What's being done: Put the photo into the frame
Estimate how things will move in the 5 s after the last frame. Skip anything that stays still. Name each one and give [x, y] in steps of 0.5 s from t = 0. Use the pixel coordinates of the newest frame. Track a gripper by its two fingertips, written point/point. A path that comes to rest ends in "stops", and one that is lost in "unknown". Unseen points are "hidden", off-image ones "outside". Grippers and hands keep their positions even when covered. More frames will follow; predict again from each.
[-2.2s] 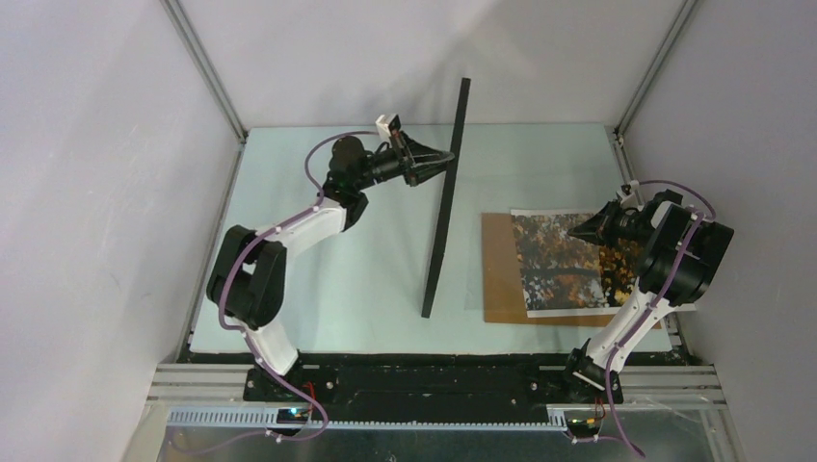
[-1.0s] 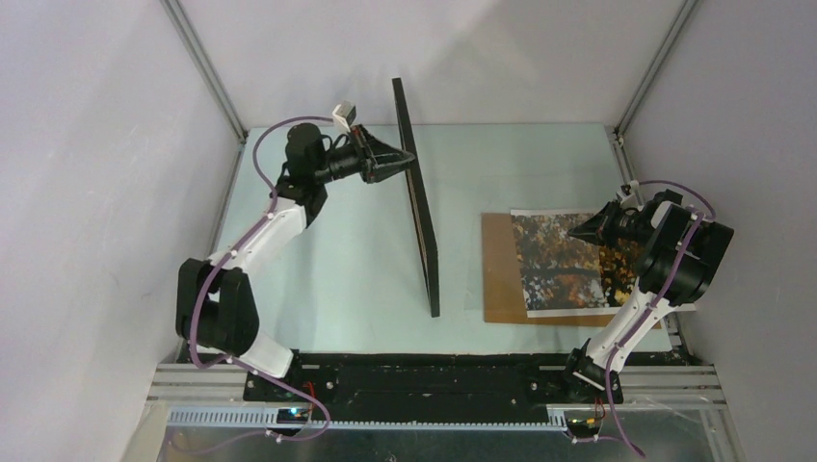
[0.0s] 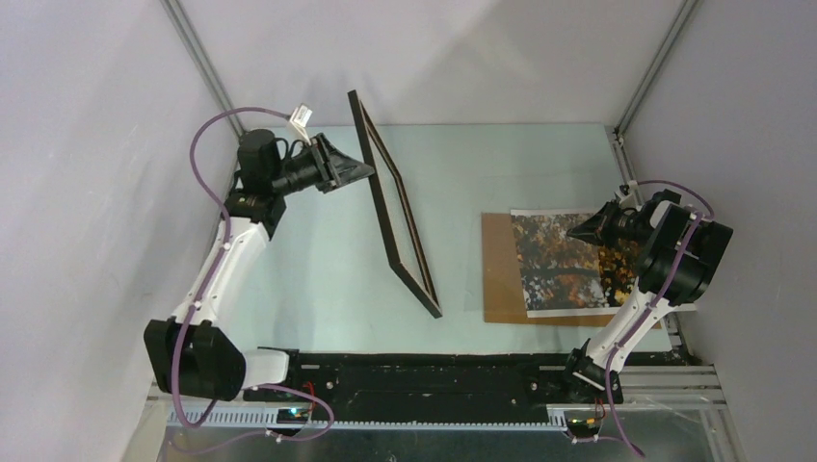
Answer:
wooden picture frame: [396, 212] [410, 232] [414, 241] [407, 235] [401, 230] [397, 233] [402, 236] [410, 240] stops
clear plastic sheet: [529, 231] [529, 231] [529, 230] [530, 229] [531, 227] [526, 211] [513, 189] [452, 172] [414, 177] [403, 198] [400, 220]
robot's left gripper: [370, 175]/[374, 172] [358, 225]/[367, 219] [358, 245]/[367, 239] [361, 239]/[365, 237] [338, 232]/[342, 229] [334, 237]/[338, 234] [338, 246]/[342, 243] [343, 256]/[350, 252] [327, 250]/[349, 238] [291, 229]/[317, 218] [287, 227]/[315, 217]
robot's right gripper: [568, 232]/[568, 232] [567, 233]/[567, 233] [566, 233]/[566, 233] [566, 233]/[566, 233] [573, 223]/[573, 223] [570, 198]/[570, 198] [554, 160]/[554, 160] [493, 147]/[493, 147] [457, 158]/[457, 158] [439, 178]/[439, 178] [432, 195]/[432, 195]

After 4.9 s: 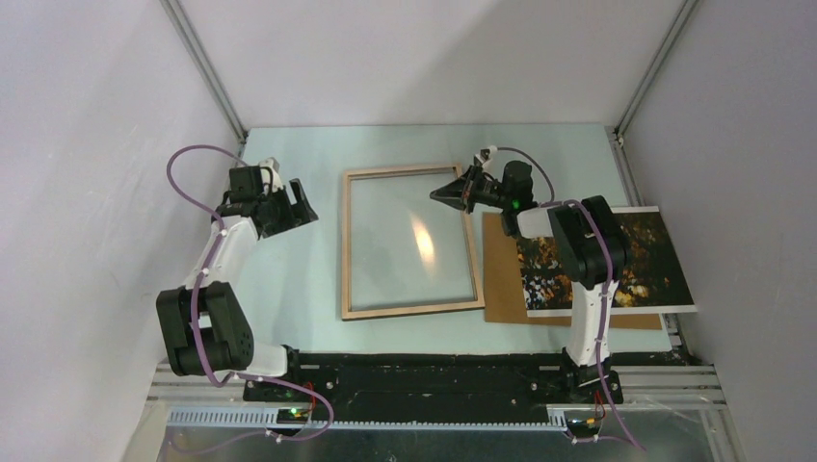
clear plastic sheet: [400, 219] [401, 224] [403, 228] [405, 231] [405, 233] [405, 235] stops
robot's left gripper: [288, 227]/[315, 217] [288, 227]/[315, 218] [289, 227]/[316, 218] [290, 228]/[317, 218] [292, 229]/[318, 219] [295, 230]/[321, 221] [303, 233]/[330, 225] [316, 242]/[342, 236] [323, 248]/[345, 243] [328, 250]/[349, 245] [331, 251]/[353, 246]
robot's right gripper: [431, 194]/[431, 194] [434, 202]/[434, 202] [435, 205]/[435, 205] [435, 204]/[435, 204] [435, 208]/[435, 208] [434, 210]/[434, 210] [435, 213]/[435, 213] [436, 218]/[436, 218] stops

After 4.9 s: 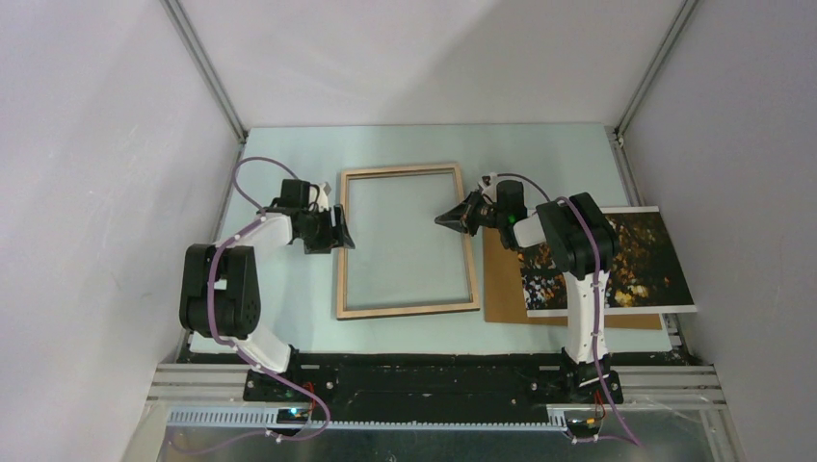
robot's left gripper: [331, 251]/[353, 246] [332, 251]/[356, 246] [331, 250]/[356, 245] [331, 232]/[357, 229] [354, 222]/[381, 224] [364, 222]/[391, 226] [372, 225]/[398, 230] [394, 229]/[419, 237] [402, 238]/[426, 245] stops

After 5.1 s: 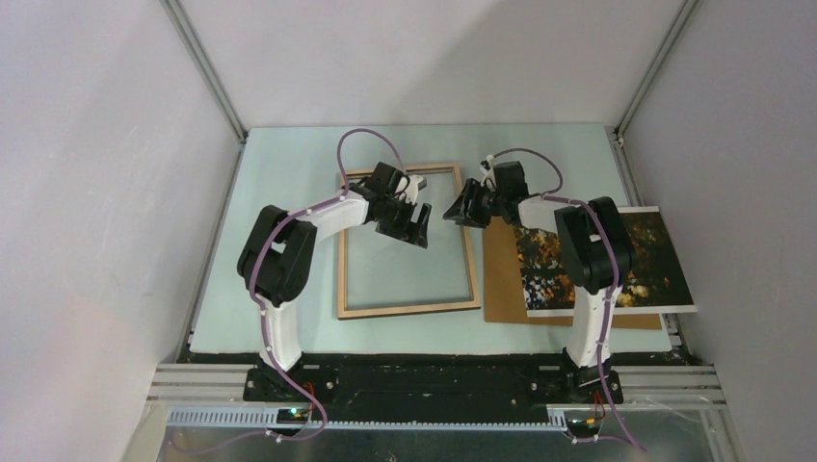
robot's left gripper: [402, 238]/[426, 246] [402, 238]/[426, 246] [401, 239]/[425, 247] [397, 238]/[421, 248] [393, 230]/[418, 242] [368, 227]/[394, 243] [331, 237]/[360, 250] [330, 249]/[358, 261] [331, 251]/[359, 262] [323, 241]/[353, 249] [325, 242]/[352, 246]
robot's right gripper: [446, 216]/[456, 221] [458, 209]/[470, 214] [458, 212]/[470, 214] [457, 232]/[469, 228] [467, 259]/[477, 252] [467, 285]/[474, 273] [464, 293]/[469, 280] [461, 296]/[466, 283] [460, 292]/[466, 279] [463, 244]/[480, 228] [487, 223]/[511, 212]

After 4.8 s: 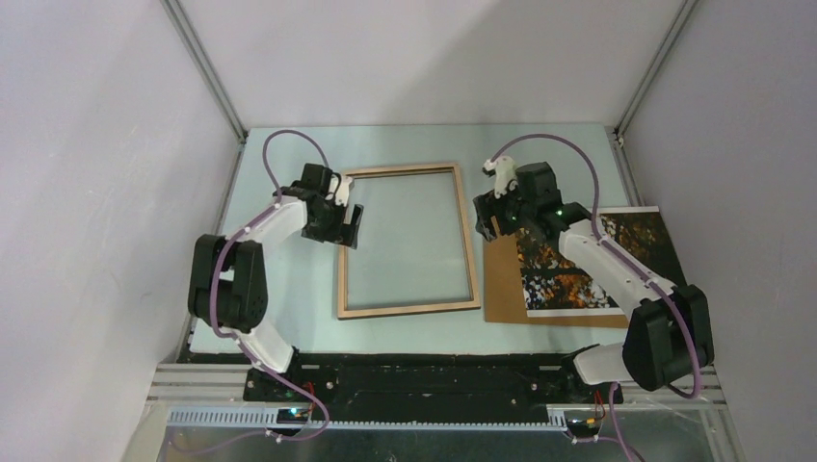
wooden picture frame: [407, 240] [407, 240] [407, 240] [398, 239] [388, 238] [380, 236] stops
clear plastic sheet: [407, 240] [407, 240] [407, 240] [398, 239] [388, 238] [380, 236] stops
robot's left gripper: [325, 240]/[354, 246] [329, 242]/[349, 245] [336, 246]/[346, 247] [337, 242]/[341, 242] [325, 239]/[329, 239] [312, 239]/[320, 238] [301, 239]/[327, 233] stops
robot's right gripper: [478, 228]/[500, 214] [498, 219]/[522, 210] [502, 221]/[525, 213] [522, 226]/[546, 220] [541, 245]/[565, 238] [531, 257]/[553, 248] [517, 230]/[540, 223] [506, 218]/[527, 213] [510, 214]/[526, 211] [519, 215]/[521, 214] [517, 215]/[517, 215]

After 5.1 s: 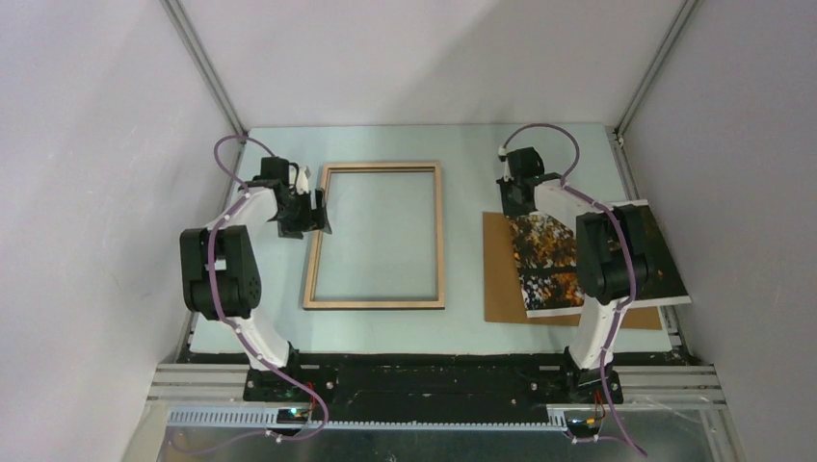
autumn leaves photo: [592, 258] [533, 240] [524, 241] [521, 243] [518, 243] [514, 243] [493, 235] [439, 213] [385, 191] [404, 217] [421, 229]
robot's left gripper: [303, 236]/[329, 231] [318, 221]/[343, 218] [397, 205]/[415, 202] [452, 223]/[470, 213] [462, 232]/[473, 226] [468, 231]/[468, 231] [461, 216]/[461, 216] [414, 166]/[414, 166] [388, 172]/[388, 172] [427, 220]/[427, 220] [452, 243]/[452, 243]
robot's right gripper: [509, 214]/[509, 214] [449, 233]/[449, 233] [455, 248]/[455, 248] [456, 245]/[456, 245] [456, 242]/[456, 242] [459, 244]/[459, 244] [468, 233]/[482, 220] [488, 169]/[507, 163] [481, 157]/[497, 159] [481, 175]/[497, 186] [494, 199]/[509, 216]

